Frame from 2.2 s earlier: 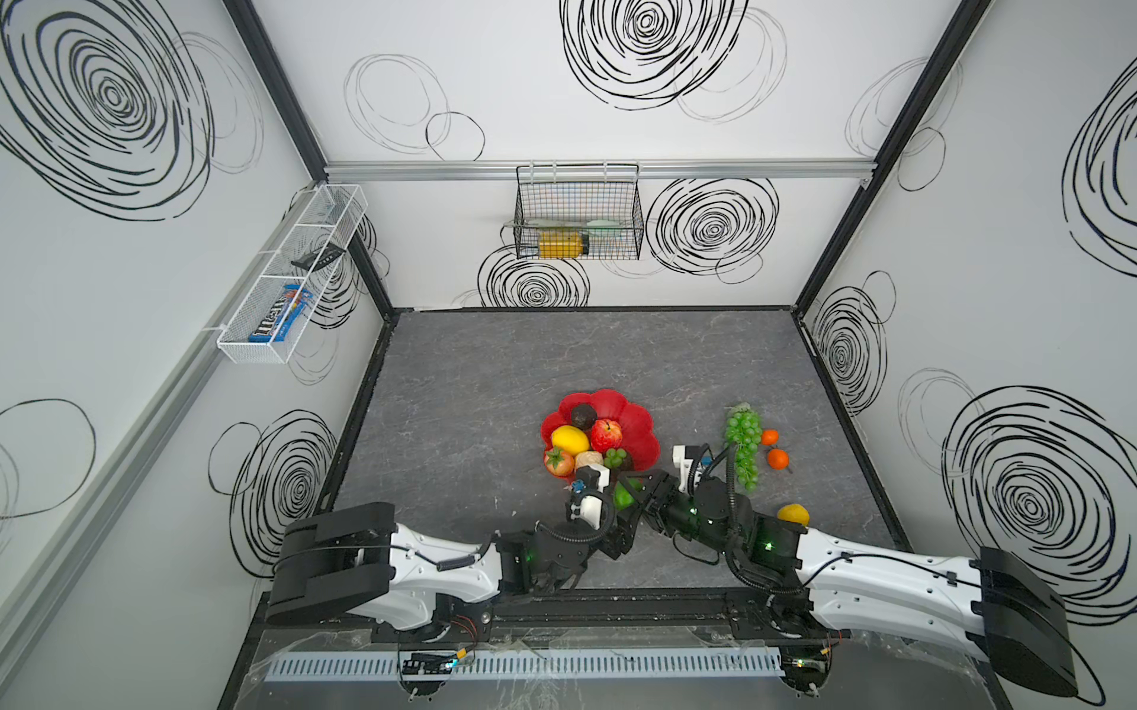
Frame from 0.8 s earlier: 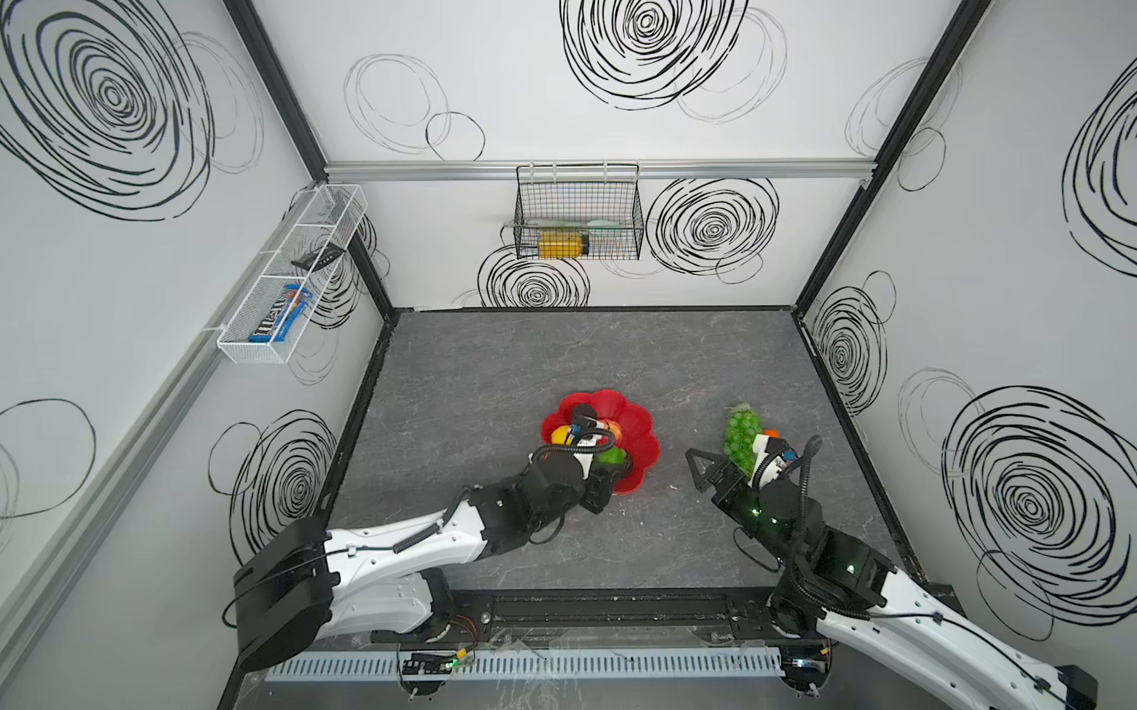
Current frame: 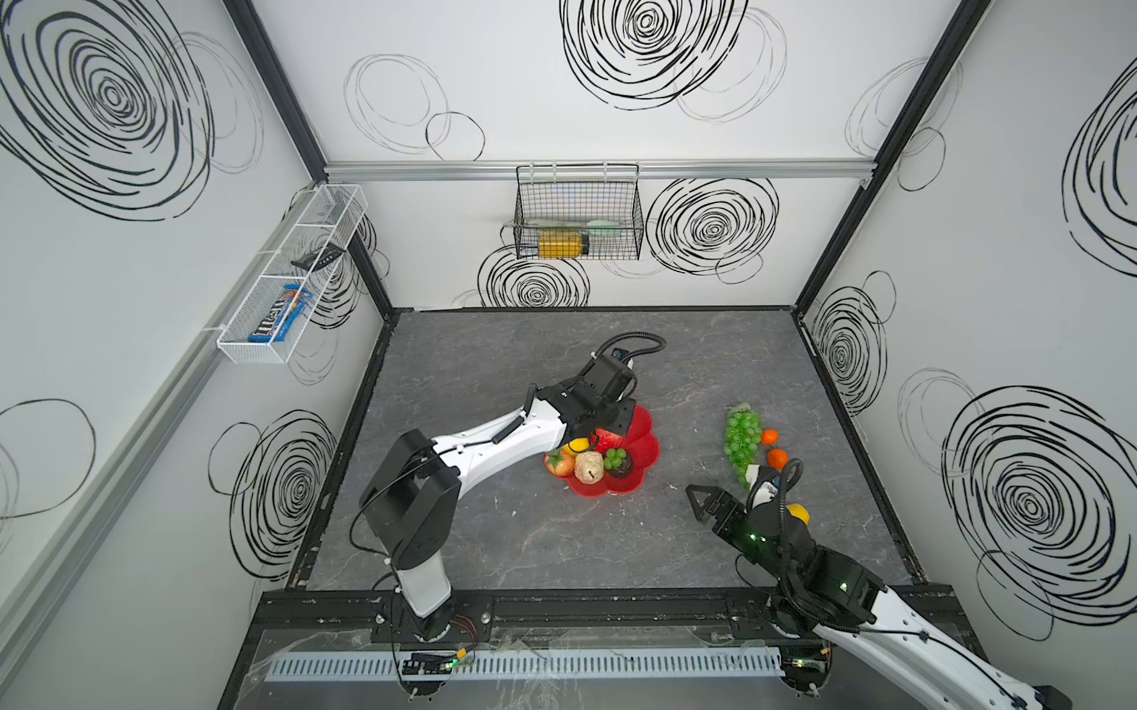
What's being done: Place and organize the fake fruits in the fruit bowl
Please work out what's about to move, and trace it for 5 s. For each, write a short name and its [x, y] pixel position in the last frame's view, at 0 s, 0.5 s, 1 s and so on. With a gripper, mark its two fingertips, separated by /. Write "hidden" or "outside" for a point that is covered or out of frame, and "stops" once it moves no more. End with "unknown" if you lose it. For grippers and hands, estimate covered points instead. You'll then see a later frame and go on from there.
robot's left gripper: [611, 405]/[632, 412] [599, 396]/[619, 402] [598, 402]/[619, 409] [594, 402]/[618, 409] [593, 395]/[620, 403] [548, 417]/[581, 423] [517, 445]/[552, 449] [514, 441]/[550, 445] [509, 439]/[545, 441] stops
robot's right gripper: [688, 489]/[715, 508] [688, 488]/[713, 508] [688, 489]/[712, 509] [688, 489]/[714, 509] [702, 475]/[735, 497] [717, 471]/[762, 499] [780, 487]/[816, 531] [782, 487]/[810, 536] [772, 492]/[796, 540] [758, 507]/[780, 550] [772, 512]/[790, 547]

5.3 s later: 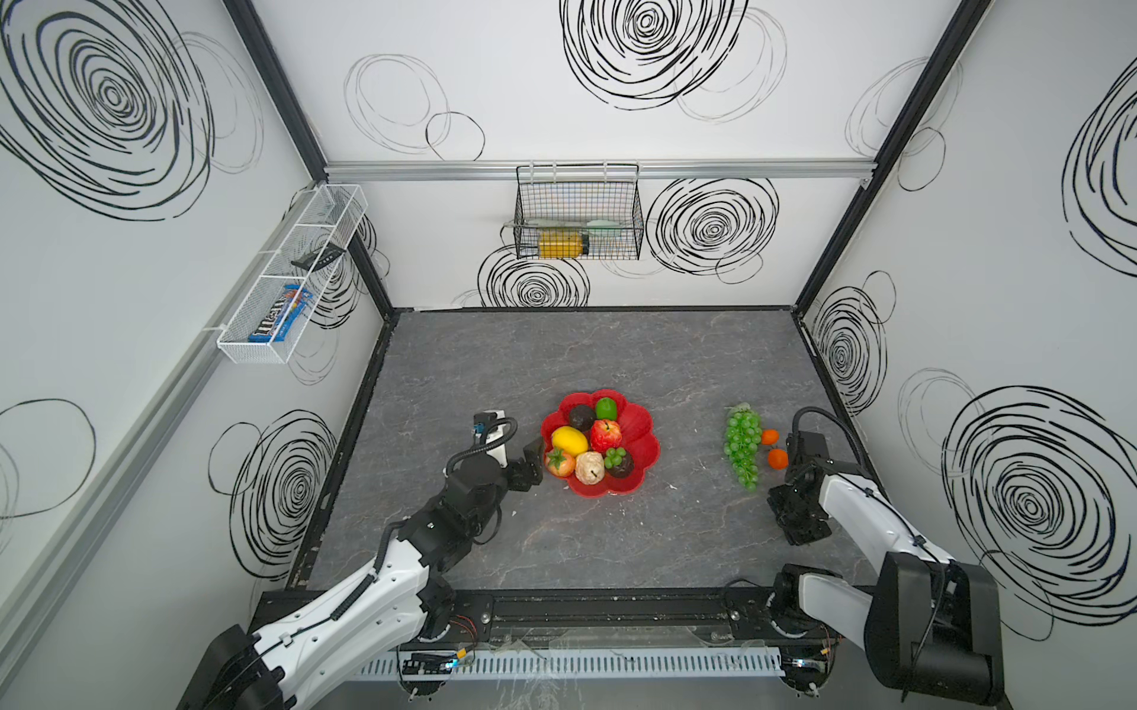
yellow pear: hidden hidden hidden hidden hidden [666, 440] [640, 440] [619, 450] [607, 457] [592, 469] [592, 467]
robot's left gripper: [504, 438]/[541, 439] [504, 439]/[541, 440] [504, 439]/[541, 441] [503, 440]/[541, 441] [506, 441]/[543, 443] [509, 442]/[545, 444] [509, 440]/[545, 443] [547, 447]/[574, 455] [567, 444]/[588, 453] [589, 454]/[607, 464] [595, 459]/[608, 465]
robot's right gripper: [781, 517]/[793, 538] [780, 515]/[792, 536] [724, 506]/[740, 522] [691, 493]/[709, 506] [680, 472]/[701, 477] [651, 454]/[670, 448] [633, 451]/[651, 442] [612, 460]/[627, 444] [601, 465]/[613, 446] [589, 475]/[601, 455] [588, 474]/[600, 455]

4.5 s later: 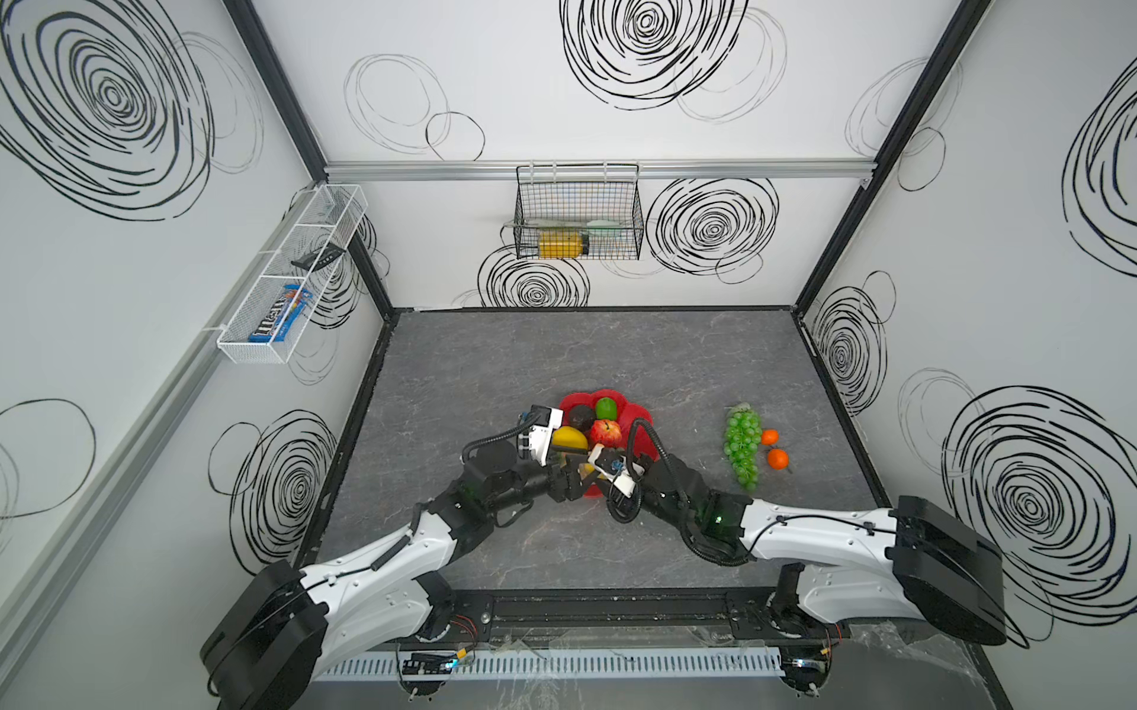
yellow pear: [592, 469] [592, 467] [595, 463] [600, 457] [608, 470] [613, 479] [616, 481] [621, 468] [621, 440] [590, 414] [594, 397]
robot's left gripper: [589, 454]/[607, 464] [595, 459]/[608, 465] [590, 447]/[603, 454] [589, 445]/[606, 460] [604, 460]/[621, 481] [611, 468]/[627, 490] [612, 469]/[627, 492] [592, 451]/[622, 488] [518, 422]/[557, 440] [493, 424]/[536, 433] [495, 426]/[538, 434]
robot's right gripper: [589, 475]/[601, 455] [588, 474]/[600, 455] [592, 475]/[617, 442] [622, 452]/[648, 435] [611, 455]/[631, 443] [611, 457]/[621, 452] [611, 458]/[613, 457] [619, 447]/[621, 446] [626, 420]/[628, 419] [586, 387]/[588, 386] [593, 370]/[595, 370]

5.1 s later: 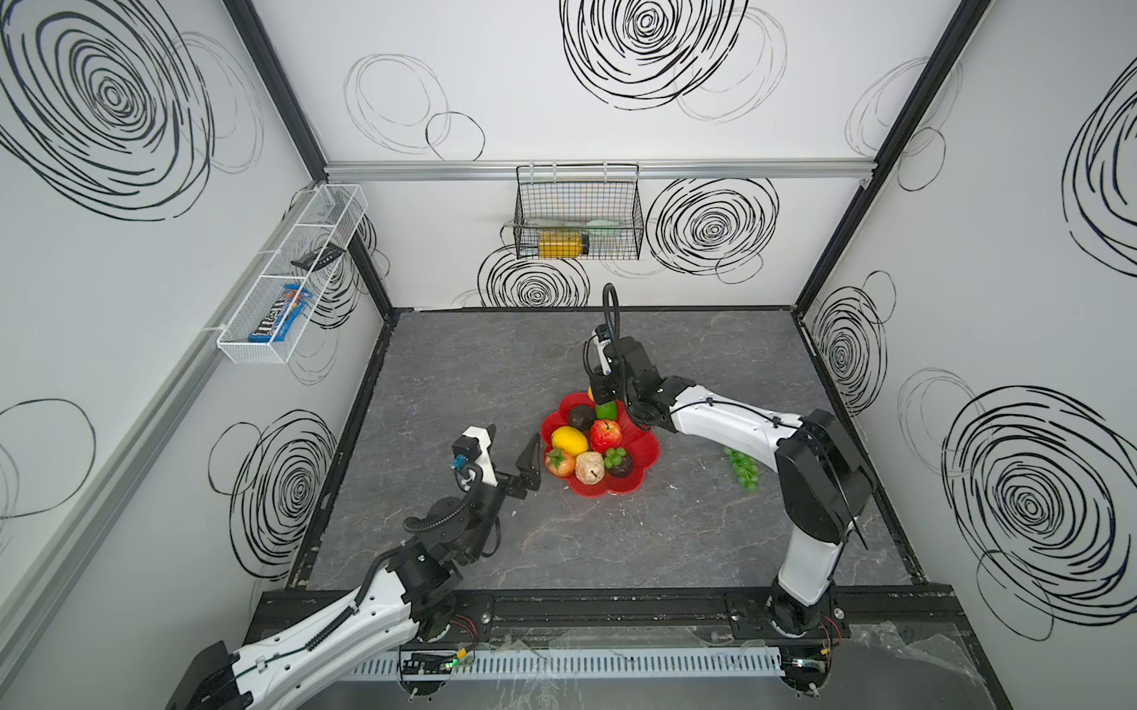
yellow pear: [599, 392] [611, 416] hidden hidden [590, 438] stops
pair of small oranges: hidden [775, 449] [775, 449] hidden hidden [775, 449] [773, 449] [770, 449] [757, 440] [740, 427] [707, 421]
robot's left gripper: [495, 426]/[538, 434] [497, 427]/[540, 435] [496, 427]/[539, 434] [496, 427]/[539, 434] [495, 426]/[538, 434] [496, 426]/[538, 434] [497, 426]/[538, 434] [496, 427]/[539, 435] [496, 427]/[539, 435] [503, 429]/[546, 439] [538, 435]/[575, 452]
robot's right gripper: [597, 370]/[598, 369] [614, 393]/[615, 392] [584, 417]/[585, 416] [579, 422]/[591, 416] [590, 404]/[613, 394] [735, 386]/[763, 394] [787, 432]/[809, 451] [763, 448]/[778, 460] [761, 448]/[774, 459] [773, 435]/[784, 444] [702, 413]/[712, 416]

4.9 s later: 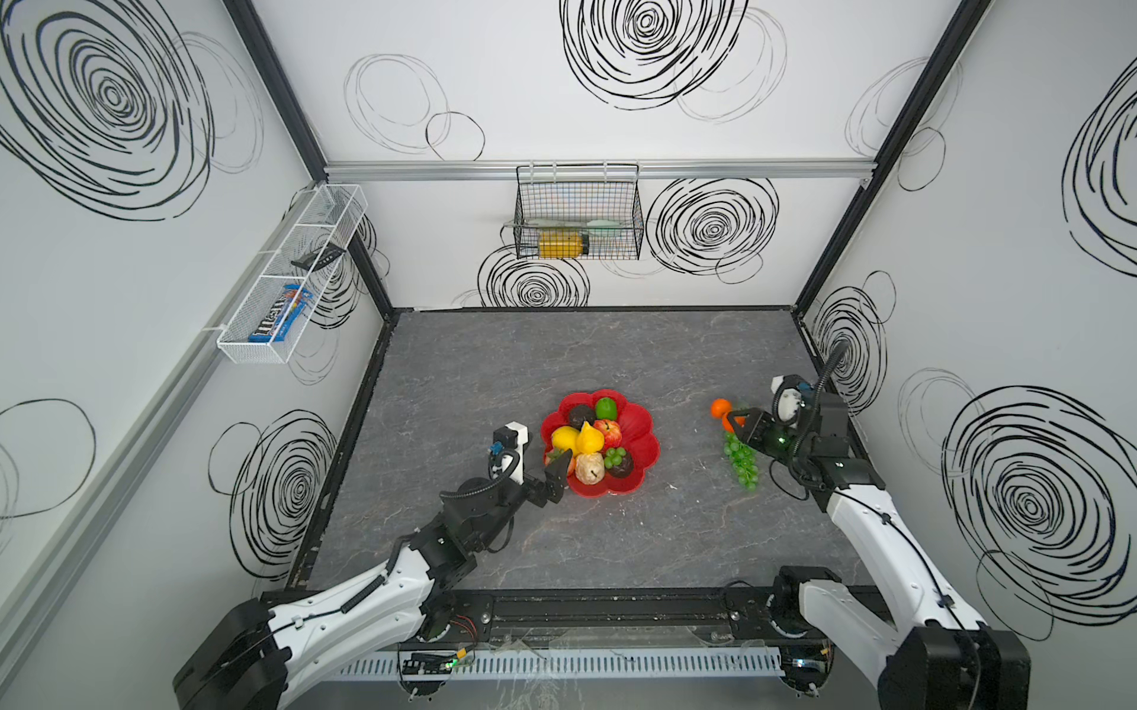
pair of small oranges: [727, 417] [652, 433] [623, 441] [617, 453] [614, 467] [614, 476] [620, 475] stops
robot's left gripper: [532, 435]/[570, 451] [557, 440]/[590, 462] [576, 443]/[607, 473] [566, 440]/[599, 473] [529, 430]/[569, 455] stops
robot's right gripper: [728, 416]/[738, 421] [652, 430]/[661, 431] [624, 439]/[632, 437] [627, 447]/[635, 440] [613, 480]/[621, 471] [618, 475]/[627, 465] [622, 479]/[631, 469] [621, 478]/[632, 467] [624, 482]/[638, 469] [625, 476]/[646, 462] [657, 474]/[669, 474]

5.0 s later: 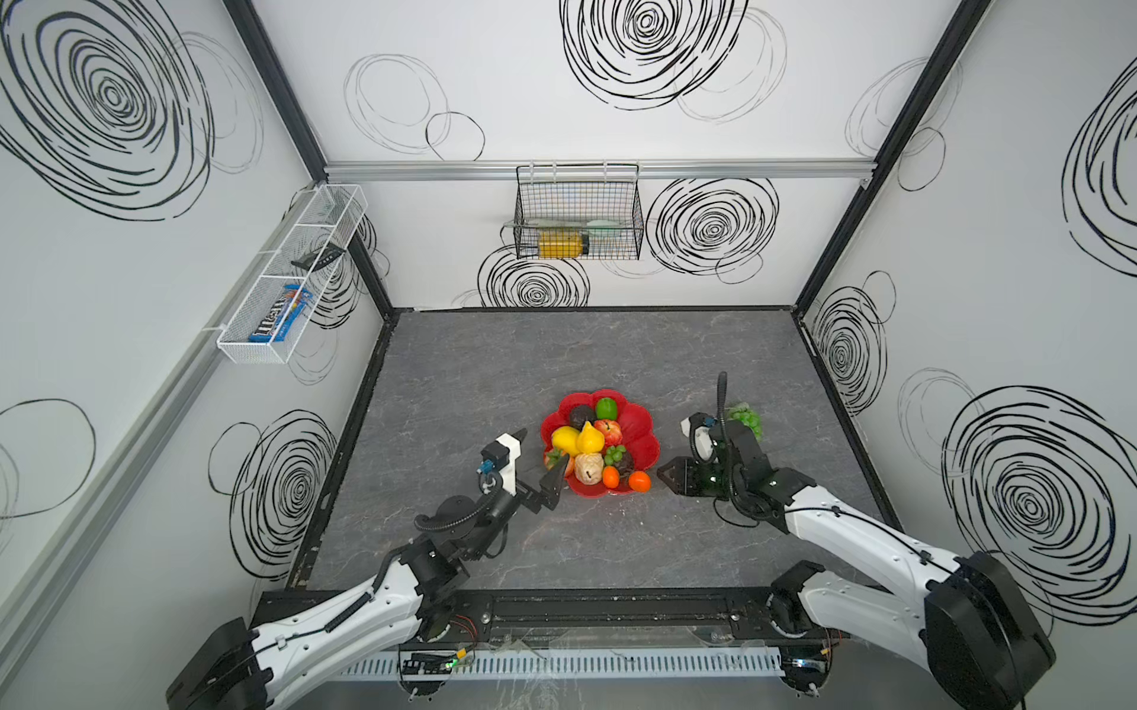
robot's right gripper: [657, 474]/[669, 474] [648, 477]/[656, 479] [647, 471]/[654, 472] [646, 469]/[653, 471] [645, 457]/[646, 457] [623, 463]/[624, 462] [632, 461]/[634, 460] [634, 465]/[643, 458] [646, 441]/[665, 433] [740, 406]/[765, 416] [739, 401]/[774, 422]

